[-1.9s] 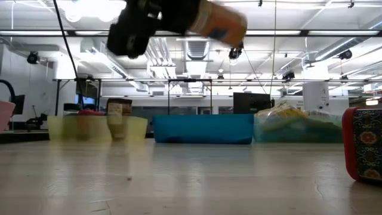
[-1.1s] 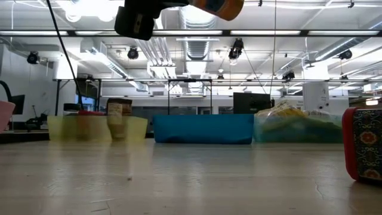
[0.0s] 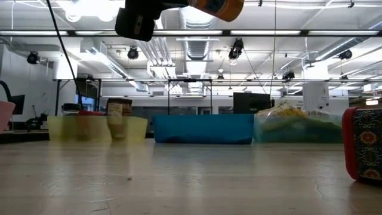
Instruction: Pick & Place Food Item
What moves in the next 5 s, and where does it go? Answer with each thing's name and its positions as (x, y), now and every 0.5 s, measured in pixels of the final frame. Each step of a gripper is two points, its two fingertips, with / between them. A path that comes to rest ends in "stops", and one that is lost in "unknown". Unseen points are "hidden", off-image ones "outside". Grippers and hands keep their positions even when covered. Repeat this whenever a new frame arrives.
orange spice bottle with black cap: (209, 2) (209, 1) (210, 0) (210, 0) (213, 0) (218, 0) (222, 0) hidden hidden hidden hidden
robot's left gripper: (186, 0)/outside (186, 1)/outside outside outside (190, 1)/outside outside outside outside outside outside outside
robot's right gripper: outside outside (224, 17)/(209, 8) (221, 13)/(211, 5) (221, 10)/(212, 4) (220, 5)/(215, 3) outside outside outside outside outside

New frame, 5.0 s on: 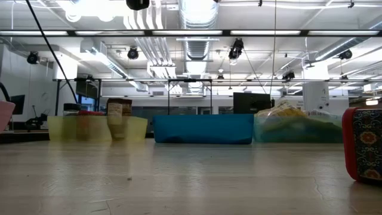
orange spice bottle with black cap: hidden hidden hidden (205, 0) (195, 1) (192, 7) (190, 6) (190, 5) (189, 4) stops
robot's left gripper: outside outside outside outside (163, 15)/outside (163, 15)/outside (169, 12)/outside (168, 10)/outside (165, 6)/outside stops
robot's right gripper: outside outside outside outside/(205, 5) (200, 13)/(203, 18) (198, 20)/(201, 25) (197, 20)/(199, 25) (197, 20)/(199, 25) (195, 17)/(197, 23) (194, 14)/(197, 22) (193, 12)/(198, 20)

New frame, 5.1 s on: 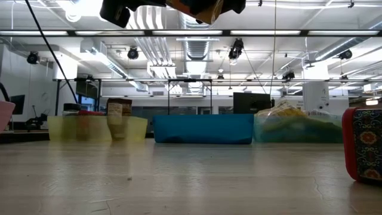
orange spice bottle with black cap: (189, 1) (184, 11) (155, 26) (129, 50) (113, 64) (114, 82) (114, 100) (110, 111) (104, 116) (99, 119) (94, 119)
robot's left gripper: (165, 5)/outside (162, 11)/outside (139, 25)/(150, 7) (116, 45)/(127, 34) (102, 54)/(114, 50) (102, 74)/(113, 74) (110, 89)/(119, 90) (112, 102)/(121, 103) (102, 109)/(112, 110) (96, 109)/(107, 111) (86, 109)/(100, 111)
robot's right gripper: (193, 12)/(198, 20) (191, 2)/(199, 21) outside/(220, 14) outside/(252, 2) outside/(268, 3) outside/(271, 19) stops

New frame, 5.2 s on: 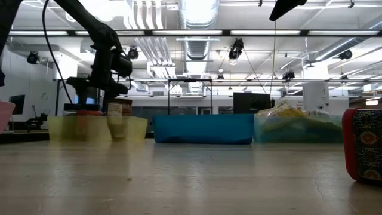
floral tin with red lid: (373, 146) (373, 146) (373, 146) (373, 146) (373, 146) (373, 146) (373, 142) hidden hidden hidden (362, 90)
robot's left gripper: (82, 109)/(102, 112) (84, 102)/(106, 104) (102, 79)/(122, 74) (144, 50)/(158, 29) (155, 31)/outside (154, 32)/(162, 0) (152, 32)/(158, 1) (150, 34)/(155, 2) (149, 34)/(155, 2) (146, 34)/(153, 1) (146, 29)/outside
robot's right gripper: outside/(271, 20) outside/(271, 20) outside/(278, 19) (287, 4)/(294, 31) outside/(357, 33) (347, 53)/outside (364, 101)/outside outside outside outside outside

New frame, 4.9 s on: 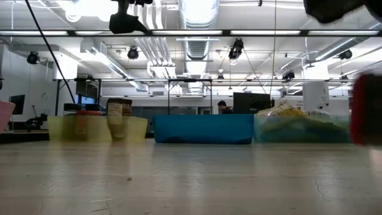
floral tin with red lid: (378, 111) (317, 33) (270, 12) (243, 19) (229, 16) (220, 15) (215, 16) (214, 19) (211, 26) (197, 34) (164, 57)
robot's left gripper: (145, 32)/outside (164, 25)/outside (183, 21)/outside (199, 25)/outside (204, 25)/outside (205, 27)/outside (203, 30)/(214, 3) (203, 28)/(212, 7) (202, 31)/(211, 10) (190, 36)/(199, 18) (157, 56)/(167, 45)
robot's right gripper: outside (306, 47)/(316, 50) (256, 23)/(265, 26) (230, 27)/(237, 30) (215, 22)/(224, 25) (207, 18)/(216, 23) (202, 19)/(212, 25) (200, 19)/(210, 26) (198, 17)/(211, 25) (209, 8)/(221, 18) outside/(246, 8)

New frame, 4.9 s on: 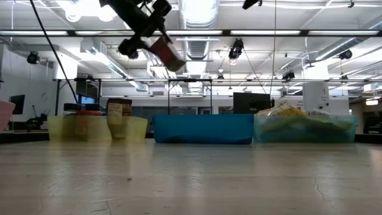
floral tin with red lid: (168, 54) (143, 73) (119, 92) (107, 107) (102, 117) (98, 123) (100, 125) stops
robot's left gripper: (163, 55)/(173, 43) (118, 60)/(130, 57) (106, 84)/(119, 83) (103, 98)/(117, 98) (98, 109)/(112, 109) (95, 117)/(109, 117) (96, 115)/(119, 112) (99, 110)/(118, 108) (121, 64)/(136, 56) (145, 4)/outside outside
robot's right gripper: outside/(243, 9) outside/(255, 4) outside/(258, 3) outside/(259, 3) outside/(259, 3) outside/(259, 3) outside/(260, 3) outside/(261, 2) outside outside outside

